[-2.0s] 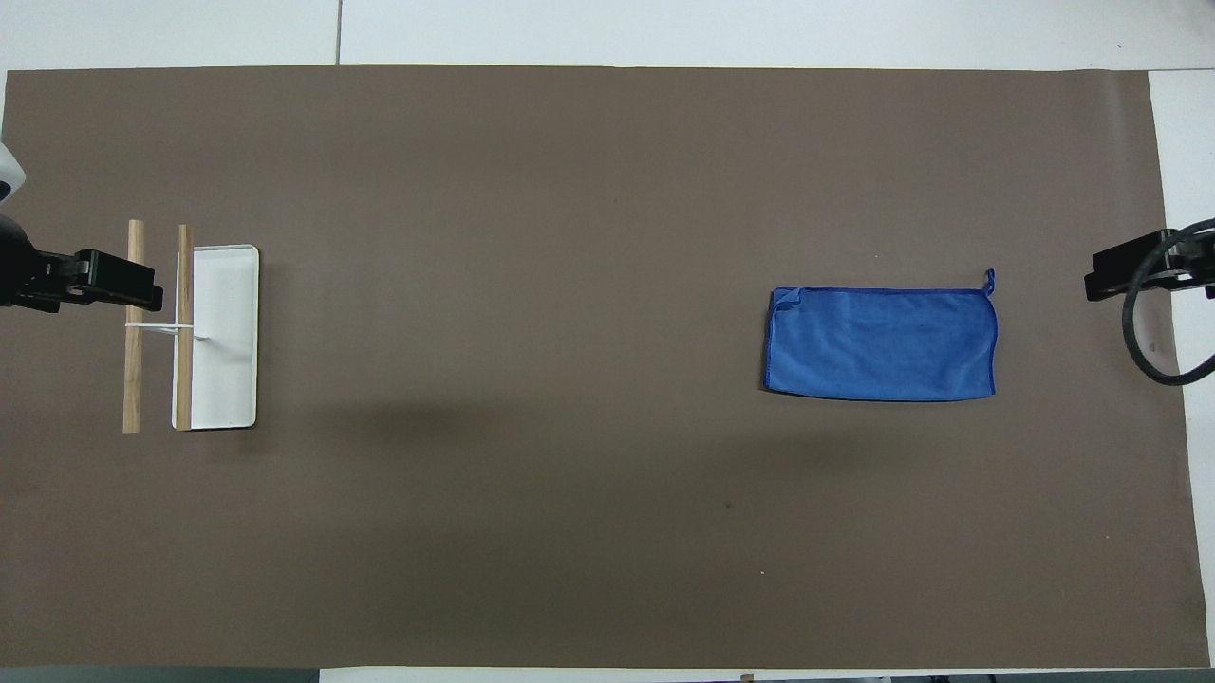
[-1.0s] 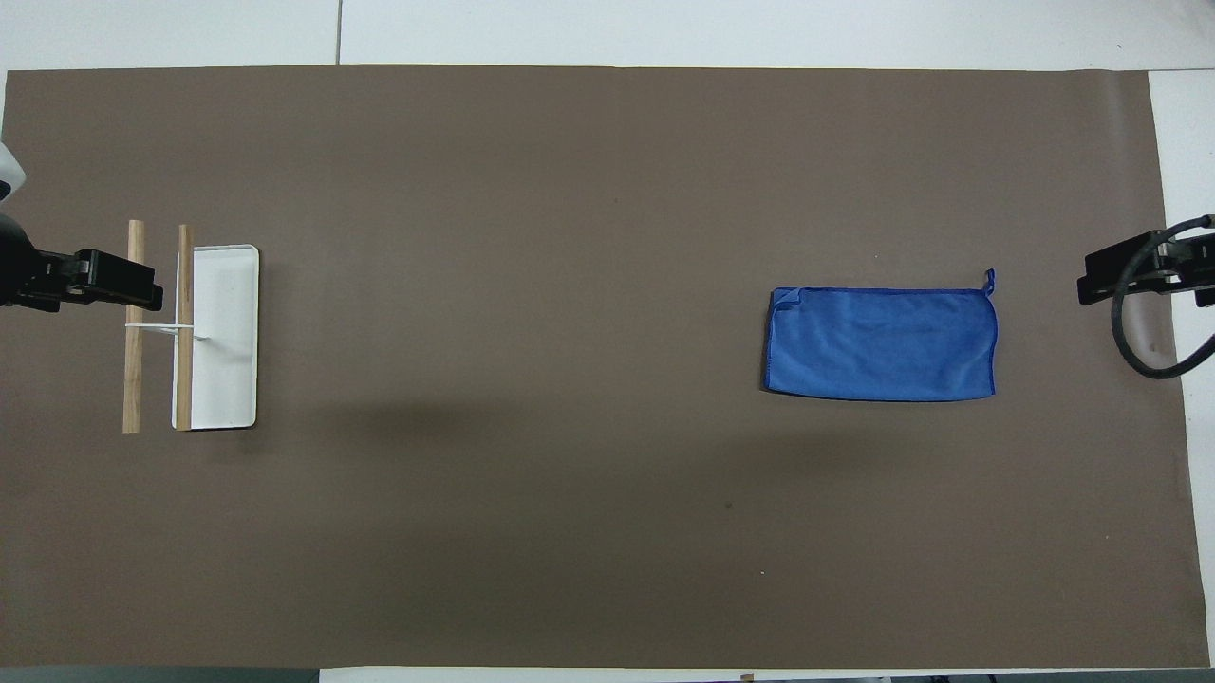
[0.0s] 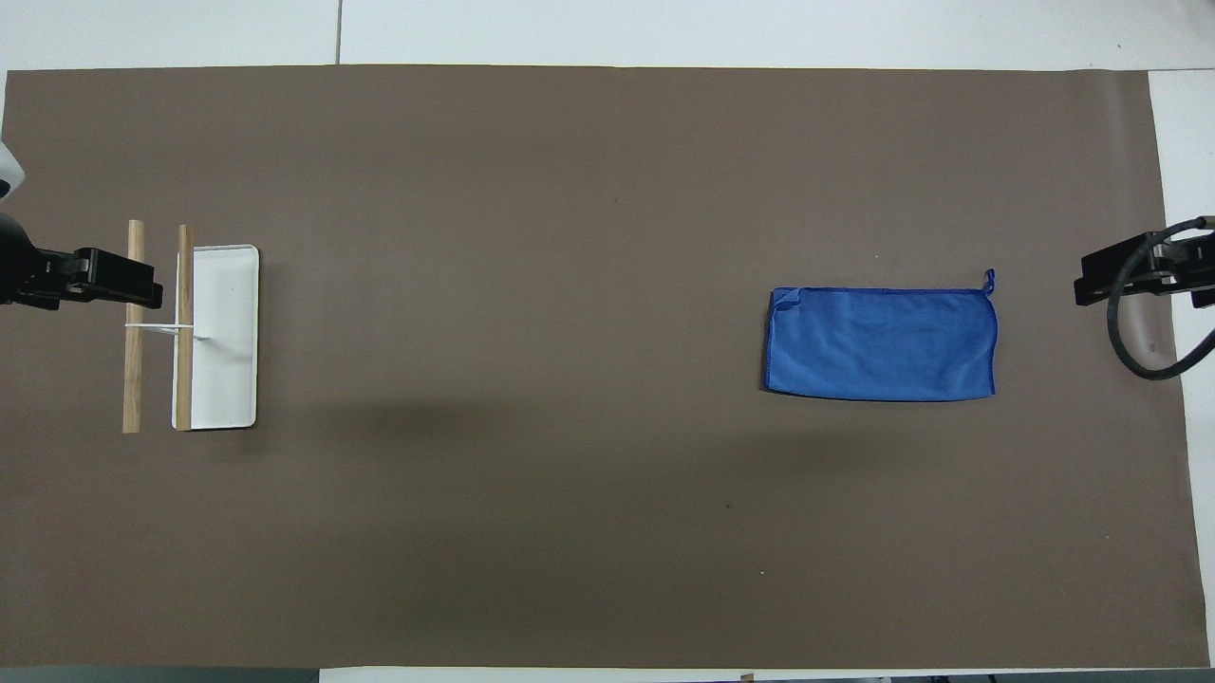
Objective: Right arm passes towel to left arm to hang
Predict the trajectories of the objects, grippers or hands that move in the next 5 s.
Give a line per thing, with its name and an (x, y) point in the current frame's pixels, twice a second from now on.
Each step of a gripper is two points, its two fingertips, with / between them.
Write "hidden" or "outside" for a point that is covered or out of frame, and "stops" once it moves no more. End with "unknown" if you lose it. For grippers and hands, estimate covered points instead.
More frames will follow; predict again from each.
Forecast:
blue towel: (881, 343) (881, 343) (881, 343) (881, 343) (881, 343) (882, 344) (888, 347) (866, 331) (786, 277) (626, 271) (512, 272)
robot's left gripper: (153, 298)/(57, 301) (154, 298)/(57, 301) (154, 298)/(58, 301) (154, 298)/(58, 301) (154, 298)/(58, 301) (154, 298)/(58, 301) (155, 298)/(59, 301) (156, 297)/(60, 301) (157, 297)/(61, 300) (215, 298)/(120, 295) (319, 296)/(242, 326)
robot's right gripper: (1195, 294)/(1085, 292) (1169, 288)/(1063, 283) (1064, 292)/(977, 289) (957, 312)/(886, 314) (955, 331)/(887, 330) (940, 344)/(875, 342) (913, 345)/(893, 345) (891, 327)/(882, 326) (794, 274)/(785, 270) (619, 256)/(612, 248) (512, 243)/(508, 232)

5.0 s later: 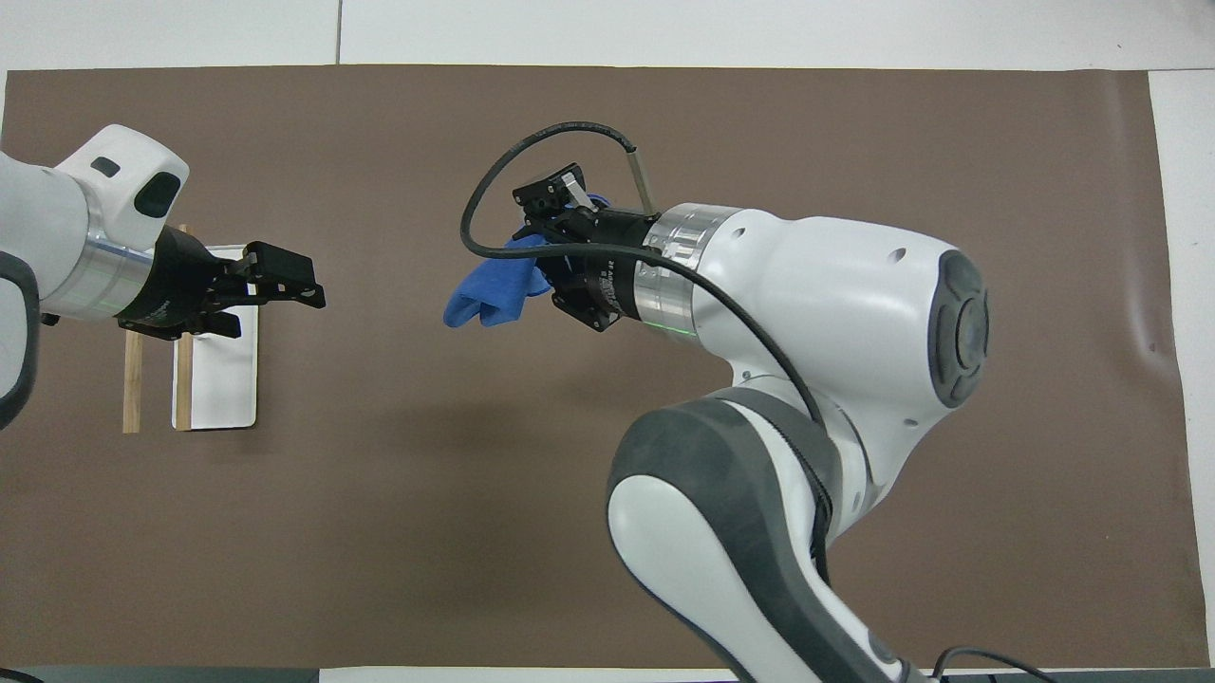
blue towel: (518, 271) (453, 284) (446, 295) (444, 298) (403, 295) (274, 286) (255, 275) (198, 278) (157, 289) (155, 295) (156, 300)
robot's left gripper: (313, 298)/(234, 324) (387, 257)/(352, 335) (421, 252)/(409, 329) (442, 308)/(437, 329) (390, 305)/(390, 307) (272, 257)/(271, 259) (164, 226)/(163, 228) (88, 234)/(87, 235) (18, 256)/(17, 257) (20, 288)/(19, 290) (13, 307)/(12, 308)
robot's right gripper: (520, 244)/(516, 232) (453, 259)/(449, 248) (442, 268)/(438, 257) (440, 270)/(436, 259) (441, 269)/(438, 258) (546, 240)/(519, 186) (795, 230)/(731, 195) (972, 258)/(890, 254) (1146, 274)/(1044, 259) (1180, 289)/(1072, 274) (1157, 275)/(1052, 261)

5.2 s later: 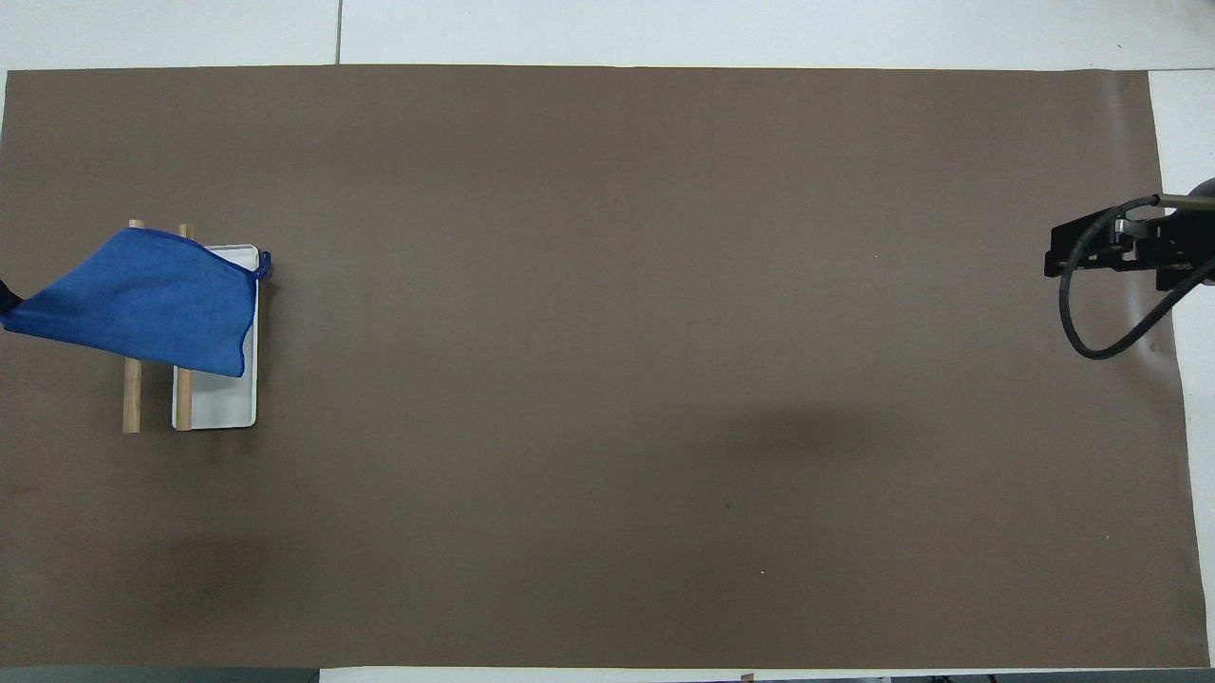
blue towel: (156, 302) (188, 302) stops
robot's left gripper: (13, 305)/(10, 308) (1, 279)/outside (96, 217)/(27, 263) (228, 244)/(147, 275) (237, 272)/(147, 290) (224, 283)/(130, 294) (242, 295)/(148, 297) (223, 293)/(127, 293) (210, 289)/(113, 290) (198, 288)/(101, 290) (197, 288)/(100, 290)

